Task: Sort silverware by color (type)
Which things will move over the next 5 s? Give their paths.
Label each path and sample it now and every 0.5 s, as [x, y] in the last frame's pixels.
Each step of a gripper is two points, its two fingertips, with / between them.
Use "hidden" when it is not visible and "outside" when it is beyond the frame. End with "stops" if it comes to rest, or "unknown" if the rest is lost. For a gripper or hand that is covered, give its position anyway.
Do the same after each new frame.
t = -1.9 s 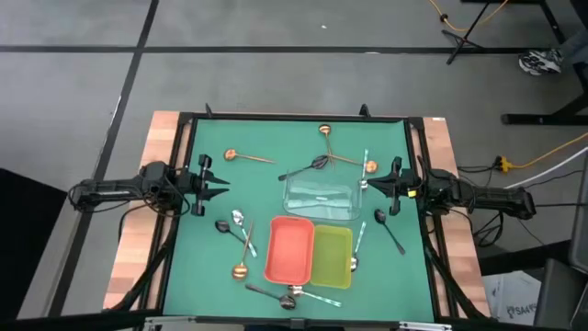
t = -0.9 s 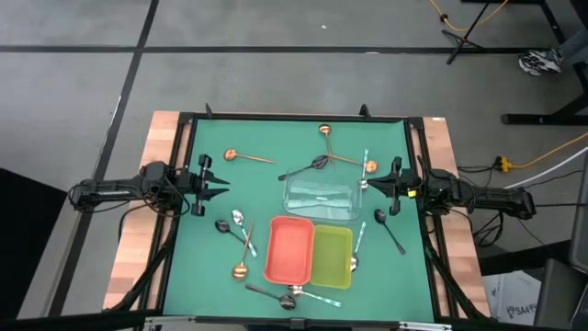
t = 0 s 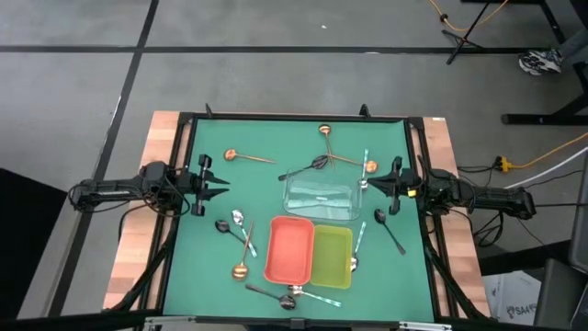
robot's right gripper: [367, 180]/[367, 180] [368, 177]/[370, 169] [375, 163]/[379, 153] [388, 139]/[395, 134] [382, 129]/[394, 126] [372, 134]/[384, 134] [369, 142]/[381, 145] [361, 147]/[373, 149] [362, 153]/[374, 155] [368, 154]/[373, 155] [369, 154]/[372, 155]

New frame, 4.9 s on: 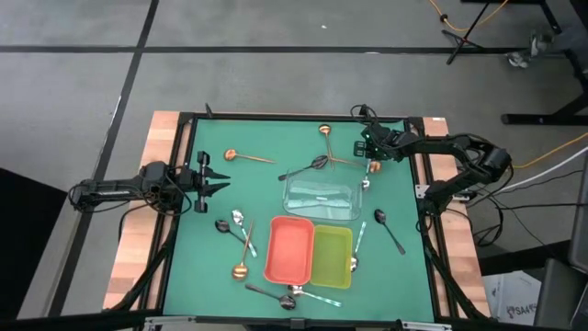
silver spoon: [367, 172] [371, 174] [371, 174] [371, 170] [371, 166] [364, 167] [352, 192] [339, 231] [337, 258] [336, 265] [335, 263]
robot's right gripper: [369, 154]/[373, 155] [369, 154]/[371, 154] [370, 153]/[371, 153] [368, 148]/[370, 148] [370, 136]/[371, 136] [365, 134]/[366, 135] [343, 160]/[344, 159] [329, 203]/[329, 202] [323, 238]/[324, 237] stops

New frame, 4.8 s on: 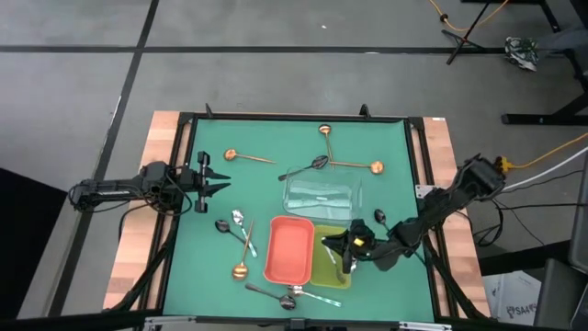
robot's right gripper: [322, 240]/[323, 239] [319, 239]/[319, 238] [316, 239]/[317, 238] [316, 239]/[317, 238] [316, 240]/[317, 238] [315, 245]/[318, 239] [317, 246]/[318, 239] [340, 225]/[340, 217] [370, 183]/[373, 175] [369, 157]/[374, 151] [372, 155]/[377, 150]

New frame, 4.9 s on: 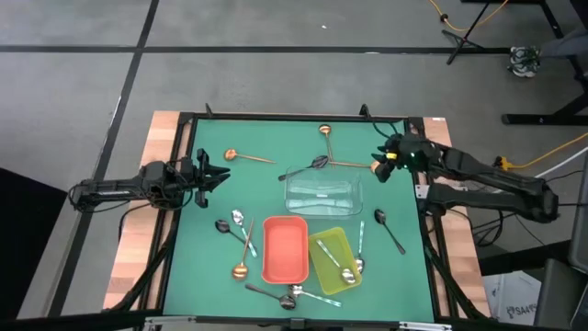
copper spoon: [362, 165] [362, 165] [362, 165] [362, 165] [362, 163] [362, 159] [362, 151] [350, 137] [333, 130] [323, 135] [318, 141]
robot's left gripper: [230, 171]/[230, 175] [230, 171]/[230, 175] [230, 171]/[230, 175] [230, 171]/[230, 175] [230, 171]/[230, 175] [230, 171]/[230, 175] [230, 171]/[230, 175] [222, 164]/[222, 168] [227, 163]/[227, 167] [246, 163]/[246, 167] [272, 161]/[273, 165]
robot's right gripper: [373, 155]/[378, 150] [370, 162]/[374, 156] [365, 168]/[368, 162] [364, 170]/[367, 163] [365, 168]/[366, 167] [365, 166]/[365, 166] [367, 153]/[367, 153] [351, 135]/[351, 135] [331, 132]/[331, 132] [319, 138]/[319, 138] [315, 145]/[315, 145]

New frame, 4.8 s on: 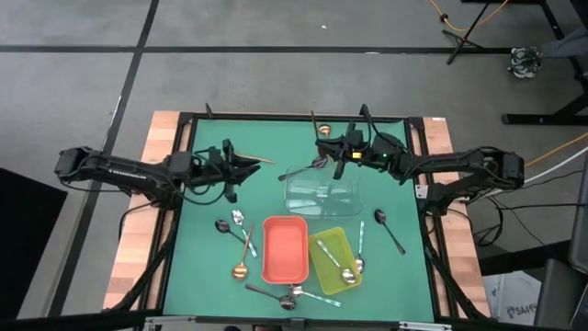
copper spoon: [319, 140] [318, 142] [317, 143] [317, 143] [315, 146] [315, 155] [315, 156] [315, 156] [316, 159] [317, 172] [315, 179]
robot's left gripper: [262, 162]/[262, 166] [288, 161]/[288, 165] [301, 149]/[304, 153] [309, 144]/[312, 148] [312, 140]/[314, 143] [316, 148]/[318, 152] [317, 150]/[317, 151] [316, 150]/[317, 151] [317, 152]/[317, 153] [320, 168]/[320, 169] [318, 187]/[318, 188]
robot's right gripper: [316, 142]/[316, 142] [315, 145]/[315, 145] [315, 145]/[315, 145] [315, 145]/[315, 145] [314, 150]/[314, 150] [313, 158]/[313, 158] [313, 158]/[313, 158] [313, 158]/[313, 158] [323, 148]/[323, 144] [349, 131]/[350, 127] [344, 141]/[345, 137]

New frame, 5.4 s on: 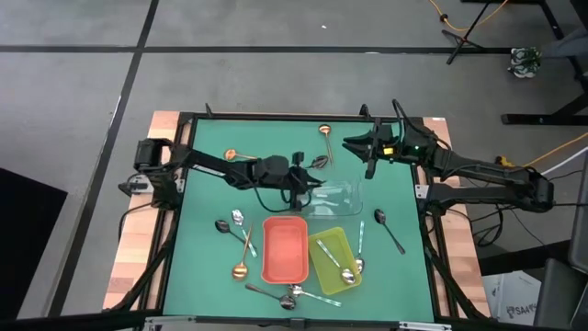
copper spoon: [314, 184] [313, 184] [314, 183] [315, 189] [315, 191] [315, 192] [316, 195] stops
robot's left gripper: [323, 185]/[323, 186] [325, 184]/[325, 185] [324, 182]/[323, 183] [320, 190]/[320, 191] [323, 189]/[323, 191] [325, 189]/[324, 191] [325, 187]/[324, 193] [326, 185]/[324, 193] [327, 179]/[326, 186] [314, 149]/[313, 157] [286, 123]/[287, 130]

